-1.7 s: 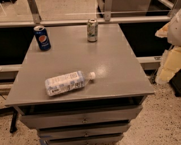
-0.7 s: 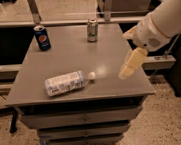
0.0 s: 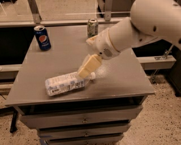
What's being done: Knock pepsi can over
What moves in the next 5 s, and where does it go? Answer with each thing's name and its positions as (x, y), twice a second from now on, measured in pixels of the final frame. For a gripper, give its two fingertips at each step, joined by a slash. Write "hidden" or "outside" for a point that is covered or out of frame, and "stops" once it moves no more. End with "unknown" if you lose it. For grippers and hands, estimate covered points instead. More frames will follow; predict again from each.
blue pepsi can: (42, 38) (42, 38) (42, 38) (42, 38) (42, 38) (42, 38) (42, 38) (42, 38) (42, 38) (42, 38) (47, 40)
robot gripper with yellow fingers: (78, 77)/(87, 41) (76, 75)/(86, 39) (74, 74)/(85, 39) (64, 69)/(79, 37) (53, 62)/(71, 35) (44, 55)/(63, 33) (38, 52)/(57, 31) (34, 49)/(54, 29) (32, 47)/(49, 30) (35, 44)/(46, 33) (42, 44)/(51, 35)

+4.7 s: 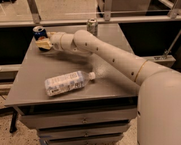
blue pepsi can: (42, 39) (50, 40) (58, 41) (69, 44) (82, 46) (93, 36) (99, 29) (95, 41) (96, 56) (96, 62) (96, 64)
robot gripper with yellow fingers: (36, 43)/(45, 34) (45, 45)/(53, 35) (53, 47)/(61, 37) (64, 50)/(73, 39) (77, 52)/(86, 40) (88, 43)/(94, 31) (95, 37)/(99, 26) (95, 49)/(97, 37) (97, 63)/(97, 51) (98, 68)/(98, 56) (100, 73)/(97, 53)

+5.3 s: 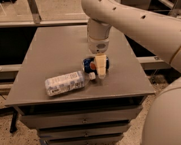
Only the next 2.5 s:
blue pepsi can: (96, 65) (95, 64) (94, 62) (93, 59) stops
robot gripper with yellow fingers: (102, 77)/(97, 49) (103, 77)/(98, 49) (103, 78)/(99, 49) (103, 78)/(100, 48) (104, 74)/(102, 40) (110, 72)/(114, 37)

